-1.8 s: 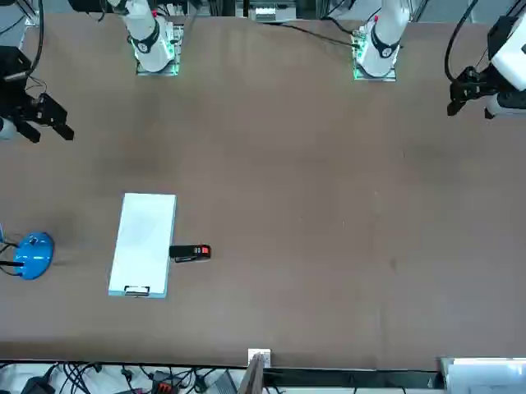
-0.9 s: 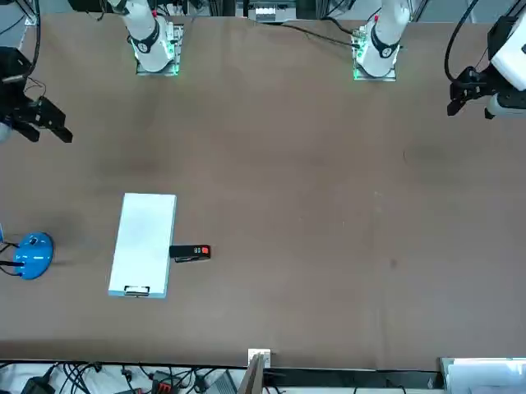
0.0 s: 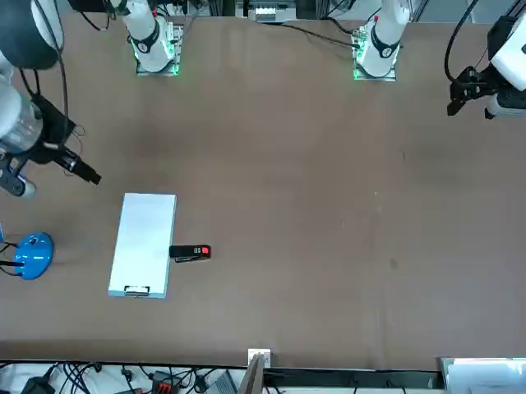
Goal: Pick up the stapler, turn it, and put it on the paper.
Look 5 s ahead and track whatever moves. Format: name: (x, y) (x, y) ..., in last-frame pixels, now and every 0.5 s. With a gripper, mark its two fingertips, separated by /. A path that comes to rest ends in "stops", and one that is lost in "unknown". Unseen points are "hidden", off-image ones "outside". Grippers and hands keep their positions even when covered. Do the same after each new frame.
left gripper: (96, 183)/(100, 177) (112, 213)/(120, 206) (131, 238)/(142, 231) (155, 260)/(163, 249) (168, 276)/(174, 258) (172, 281)/(177, 258) (176, 278)/(180, 252) (178, 275)/(182, 248) (180, 270)/(182, 247) (181, 266)/(183, 246) (181, 265)/(182, 245)

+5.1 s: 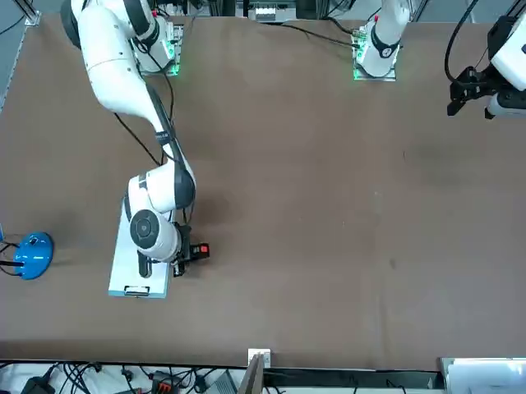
black stapler: (189, 252) (181, 247) (157, 233) (144, 229) (143, 234) (140, 236) stops
left gripper: (181, 264)/(182, 245) (175, 262)/(171, 245) (157, 246)/(146, 236) (148, 240)/(134, 234) (149, 243)/(134, 240) stops

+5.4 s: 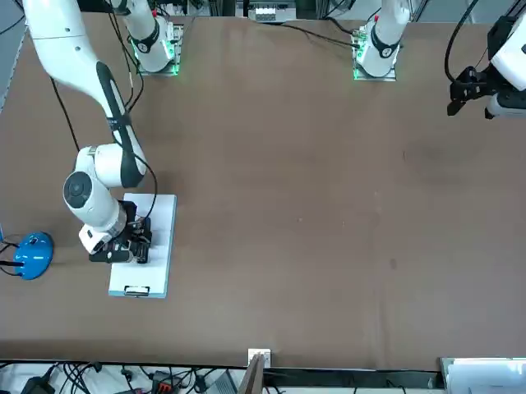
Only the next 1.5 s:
left gripper: (150, 245)/(131, 241) (140, 237)/(127, 230) (115, 224)/(113, 210) (87, 181)/(84, 164)

